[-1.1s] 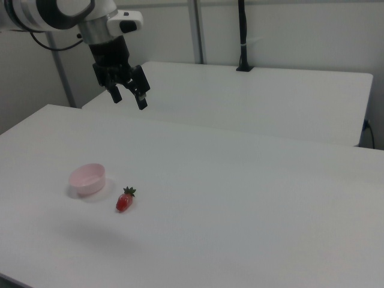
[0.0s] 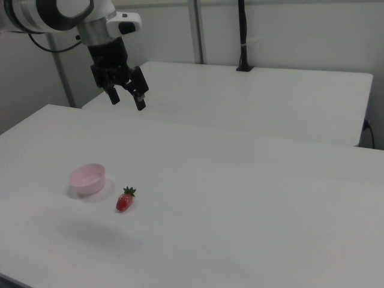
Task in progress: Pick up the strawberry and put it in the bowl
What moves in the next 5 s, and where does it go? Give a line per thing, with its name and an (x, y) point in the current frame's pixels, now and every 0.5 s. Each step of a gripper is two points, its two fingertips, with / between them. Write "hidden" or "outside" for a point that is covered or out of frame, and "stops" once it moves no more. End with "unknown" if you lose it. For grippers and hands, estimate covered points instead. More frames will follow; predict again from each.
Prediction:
red strawberry: (125, 200) (125, 200) (125, 200) (125, 201) (124, 201) (112, 187) (98, 170) (91, 168) (92, 180) stops
gripper: (140, 108)/(117, 103) (145, 123)/(115, 123) (140, 176)/(112, 173) (130, 194)/(106, 185) (130, 203)/(110, 195) (128, 198)/(118, 194) (107, 159)/(97, 156) (96, 169)/(84, 164) (102, 160)/(82, 152) (109, 122)/(90, 112) (126, 111)/(106, 101)

